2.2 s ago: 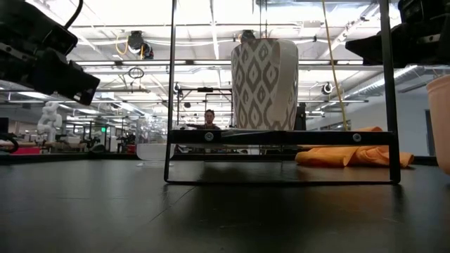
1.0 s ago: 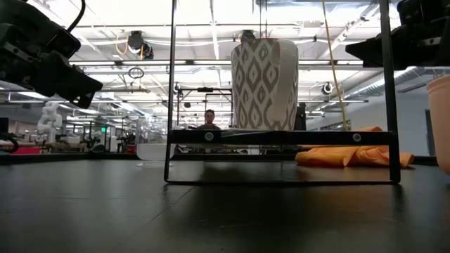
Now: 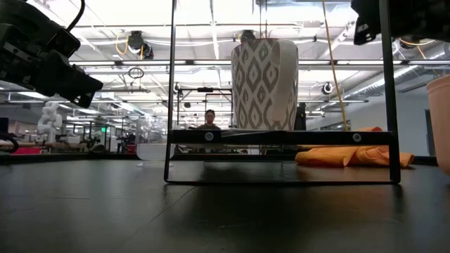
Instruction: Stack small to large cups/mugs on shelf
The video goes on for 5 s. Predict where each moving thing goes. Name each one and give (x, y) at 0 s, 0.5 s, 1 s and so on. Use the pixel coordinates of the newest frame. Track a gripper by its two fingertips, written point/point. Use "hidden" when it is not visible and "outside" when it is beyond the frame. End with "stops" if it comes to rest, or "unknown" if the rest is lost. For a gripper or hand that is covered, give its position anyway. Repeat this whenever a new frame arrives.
right gripper: (351, 3)/(354, 8) (354, 1)/(348, 7) (354, 6)/(346, 1) (373, 30)/(359, 25) (398, 31)/(372, 30) (439, 59)/(397, 37) (449, 46)/(404, 37) (448, 52)/(406, 38) (441, 82)/(421, 57) (430, 95)/(444, 81) (418, 95)/(449, 87)

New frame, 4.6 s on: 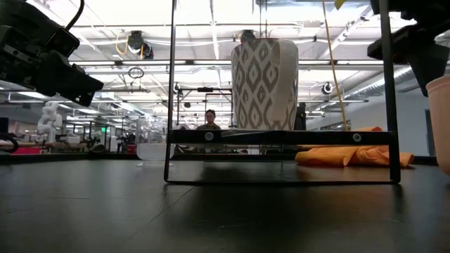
pink mug: (443, 124) (443, 124) (443, 124) (443, 124) (442, 125) (442, 126) (444, 123) (442, 111) (436, 87) (434, 89) (437, 117)
right gripper: (427, 96)/(449, 86) (416, 95)/(449, 87) (411, 96)/(449, 87) (418, 101)/(449, 93) (421, 108)/(447, 102) (427, 118)/(443, 114) (432, 117)/(439, 115) (427, 104)/(435, 101) (410, 80)/(419, 78) (415, 81)/(423, 79) (428, 108)/(436, 105)

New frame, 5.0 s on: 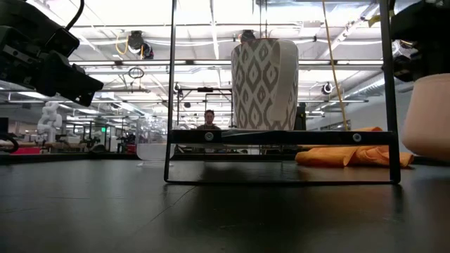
pink mug: (437, 117) (423, 106) (384, 104) (358, 96) (335, 81) (315, 70) (296, 77) (283, 82) (271, 82) (265, 83) (259, 84)
right gripper: (428, 108)/(436, 105) (419, 94)/(426, 93) (392, 94)/(400, 95) (370, 87)/(377, 88) (345, 72)/(352, 75) (323, 62)/(329, 64) (301, 68)/(307, 70) (287, 73)/(293, 75) (273, 74)/(279, 76) (266, 76)/(272, 77) (260, 77)/(267, 79)

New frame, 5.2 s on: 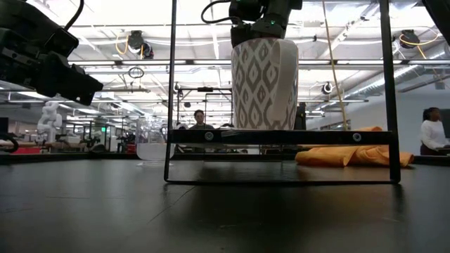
pink mug: (257, 84) (255, 86) (255, 102) (253, 108) (251, 112) stops
right gripper: (258, 78)/(264, 79) (257, 79)/(263, 81) (255, 95)/(262, 96) (254, 100)/(260, 102) (251, 104)/(258, 105) (249, 104)/(260, 106) (246, 104)/(261, 106) (244, 100)/(262, 103) (242, 90)/(260, 94) (243, 75)/(259, 80) (256, 40)/(263, 42)

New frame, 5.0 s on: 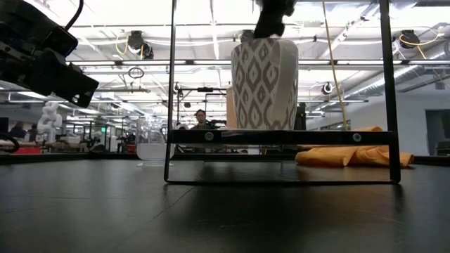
left gripper: (98, 84)/(96, 82) (98, 84)/(96, 82) (98, 84)/(96, 82) (98, 84)/(96, 82) (98, 84)/(96, 82) (98, 84)/(96, 82) (98, 84)/(96, 82) (98, 84)/(96, 82) (98, 84)/(96, 82) (99, 85)/(97, 83) (106, 61)/(104, 59)
right gripper: (253, 44)/(262, 46) (290, 24)/(294, 25) (304, 44)/(307, 46) (307, 34)/(311, 37) (312, 30)/(315, 33) (317, 27)/(320, 30) (325, 36)/(328, 38) (335, 48)/(338, 50) (345, 58)/(348, 60) (349, 59)/(351, 60) (349, 58)/(352, 59)

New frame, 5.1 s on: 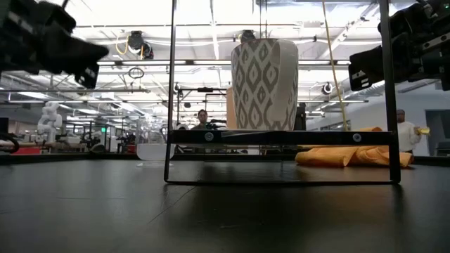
left gripper: (108, 53)/(106, 50) (120, 34)/(116, 26) (133, 23)/(127, 9) (142, 42)/(136, 24) (144, 62)/(144, 46) (144, 74)/(151, 62) (139, 90)/(150, 78) (134, 106)/(150, 94) (135, 98)/(151, 91) (139, 105)/(155, 102) (143, 109)/(161, 106)

